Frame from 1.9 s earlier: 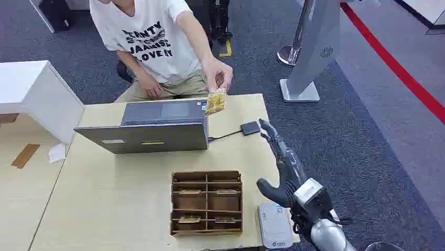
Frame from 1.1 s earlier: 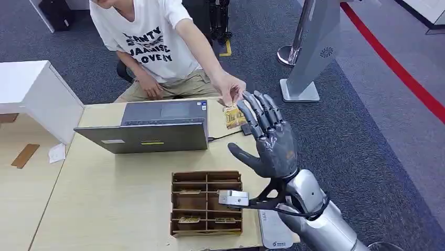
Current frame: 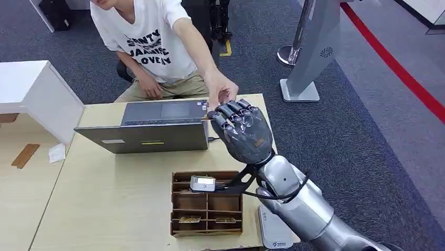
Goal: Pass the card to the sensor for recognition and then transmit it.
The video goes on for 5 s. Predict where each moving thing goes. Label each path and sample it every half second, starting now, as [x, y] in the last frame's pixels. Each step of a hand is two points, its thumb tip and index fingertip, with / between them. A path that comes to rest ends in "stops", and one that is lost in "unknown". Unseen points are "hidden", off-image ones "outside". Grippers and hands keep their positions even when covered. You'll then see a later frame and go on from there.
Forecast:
yellow printed card: [215, 114] [223, 115] [236, 121] [257, 135] [272, 166] [286, 198] [284, 207] [284, 214] [284, 218] [282, 221] [280, 222]
robot hand: [212, 121]/[210, 114] [217, 121]/[214, 114] [236, 120]/[236, 111] [265, 133]/[266, 123] [277, 162]/[277, 153] [289, 192]/[289, 183] [286, 202]/[282, 193] [285, 207]/[281, 200] [284, 210]/[280, 202] [282, 212]/[277, 205] [281, 214]/[276, 206]
human hand on the left: [163, 89]/[160, 97] [164, 88]/[161, 96] [170, 80]/[170, 88] [177, 61]/[178, 67] [177, 64]/[177, 70] [176, 67]/[175, 73] stops
human hand on the right: [212, 108]/[222, 104] [187, 82]/[195, 85] [166, 61]/[166, 69] [158, 42]/[156, 49] [157, 45]/[156, 52] [157, 49]/[156, 55] stops

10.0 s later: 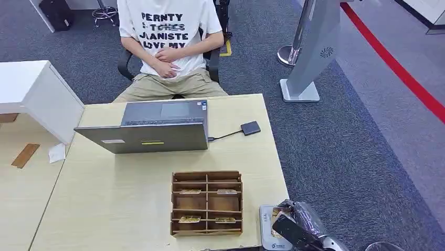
yellow printed card: [282, 223] [282, 223] [282, 223] [282, 222] [282, 221] [283, 200] [286, 181] [260, 143] [228, 94] hidden hidden
robot hand: [282, 214]/[277, 206] [282, 214]/[277, 206] [282, 214]/[277, 206] [282, 214]/[278, 206] [283, 214]/[279, 205] [289, 196]/[288, 187] [296, 179]/[295, 170] [269, 139]/[267, 130] [230, 90]/[228, 80] [205, 93]/[201, 75] [194, 117]/[189, 88]
human hand on the right: [157, 49]/[155, 56] [157, 49]/[155, 56] [157, 49]/[155, 56] [157, 49]/[155, 56] [157, 49]/[155, 56] [157, 49]/[155, 56] [157, 49]/[155, 56] [161, 58]/[160, 66] [186, 83]/[202, 81] [190, 91]/[206, 91] [186, 90]/[197, 93]

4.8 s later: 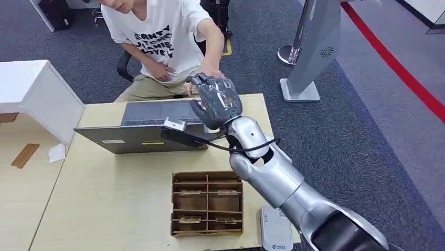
robot hand: [193, 103]/[186, 80] [196, 137]/[192, 99] [200, 172]/[197, 119] [203, 205]/[201, 144] [204, 238]/[198, 193] [206, 250]/[197, 221] [207, 250]/[197, 228] [210, 250]/[202, 217] [220, 245]/[221, 195] [230, 236]/[241, 176] [231, 228]/[239, 182]
human hand on the right: [188, 93]/[202, 96] [182, 85]/[190, 89] [176, 78]/[179, 83] [171, 72]/[171, 79] [172, 74]/[171, 83] [173, 76]/[172, 85] [173, 76]/[173, 85] [172, 74]/[171, 83] stops

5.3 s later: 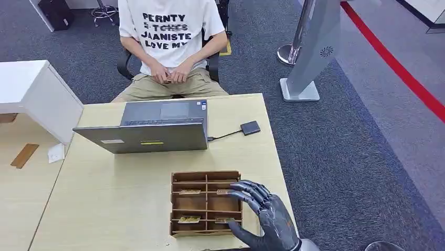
tan printed card: [227, 193] [227, 193] [227, 193] [227, 193] [227, 193] [227, 193] [227, 193] [227, 191] [229, 189] [233, 183] [240, 181]
robot hand: [231, 223]/[229, 192] [228, 209]/[226, 205] [224, 202]/[225, 198] [220, 204]/[213, 187] [220, 202]/[211, 183] [223, 201]/[213, 179] [228, 198]/[222, 180] [229, 193]/[225, 187] [230, 191]/[227, 185] [237, 186]/[235, 179] [250, 184]/[248, 178]

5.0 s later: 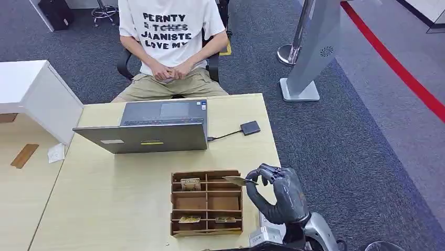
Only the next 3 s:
yellow printed card: [170, 73] [170, 73] [170, 73] [170, 73] [169, 72] [162, 75] [161, 76]
tan printed card: [240, 181] [241, 179] [235, 148] [216, 111] [198, 84] [187, 89] [170, 90]
robot hand: [250, 184]/[248, 178] [251, 182]/[249, 176] [243, 150]/[241, 144] [222, 112]/[220, 104] [201, 87]/[198, 78] [190, 94]/[187, 84] [190, 105]/[180, 82]
human hand on the left: [171, 70]/[169, 76] [171, 70]/[169, 77] [171, 70]/[169, 77] [171, 71]/[169, 77] [169, 70]/[166, 76] [163, 72]/[159, 79] [162, 73]/[158, 80]
human hand on the right: [172, 70]/[173, 76] [172, 70]/[173, 77] [172, 70]/[173, 77] [172, 70]/[173, 77] [173, 64]/[178, 71] [178, 95]/[182, 103] [173, 92]/[175, 99]

